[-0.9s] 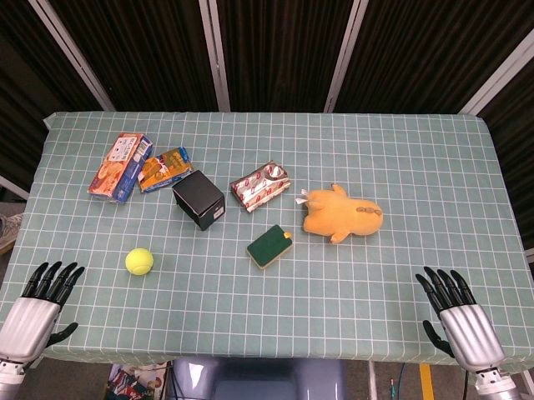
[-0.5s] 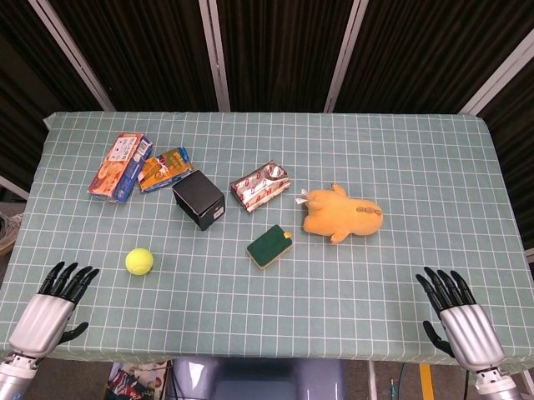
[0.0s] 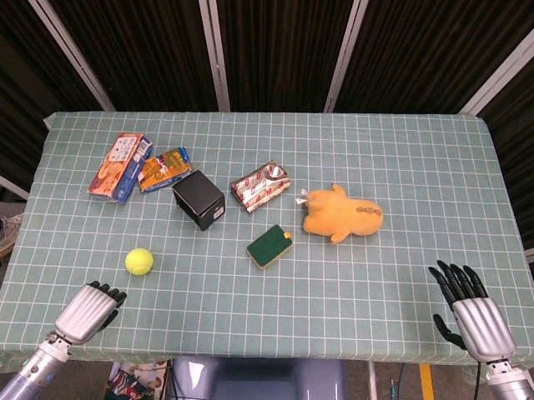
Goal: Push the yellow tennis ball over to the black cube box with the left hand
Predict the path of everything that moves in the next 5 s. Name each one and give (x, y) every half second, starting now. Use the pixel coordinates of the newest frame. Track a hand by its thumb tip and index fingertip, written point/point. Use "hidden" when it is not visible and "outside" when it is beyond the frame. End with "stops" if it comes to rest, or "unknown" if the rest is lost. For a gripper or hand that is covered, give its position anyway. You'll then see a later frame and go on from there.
yellow tennis ball: (139, 262) (139, 262) (141, 260) (147, 255) (157, 247) (167, 244) (176, 241) (183, 239) (182, 233) (185, 224) (186, 220)
left robot hand: (117, 311)/(126, 295) (111, 303)/(118, 288) (113, 293)/(119, 279) (124, 284)/(131, 270) (134, 276)/(141, 262) (144, 271)/(152, 256) (154, 270)/(164, 253) (164, 275)/(177, 255) (176, 273)/(191, 252) (174, 266)/(189, 245) (173, 259)/(187, 239)
right robot hand: (435, 314)/(429, 267) (438, 309)/(433, 263) (441, 306)/(437, 259) (443, 305)/(440, 258) (445, 304)/(443, 257) (447, 304)/(444, 257) (449, 305)/(447, 258) (452, 305)/(451, 258) stops

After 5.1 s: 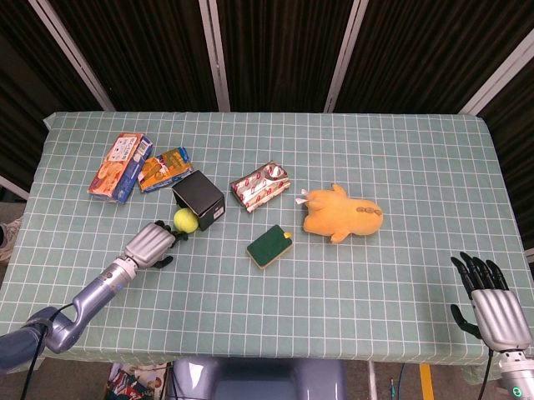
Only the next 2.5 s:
yellow tennis ball: (186, 220) (185, 212) (189, 208) hidden hidden (199, 203)
left robot hand: (173, 258)/(187, 238) (181, 249)/(196, 229) (181, 249)/(198, 226) (179, 253)/(198, 227) (150, 276)/(168, 237) (111, 302)/(125, 248)

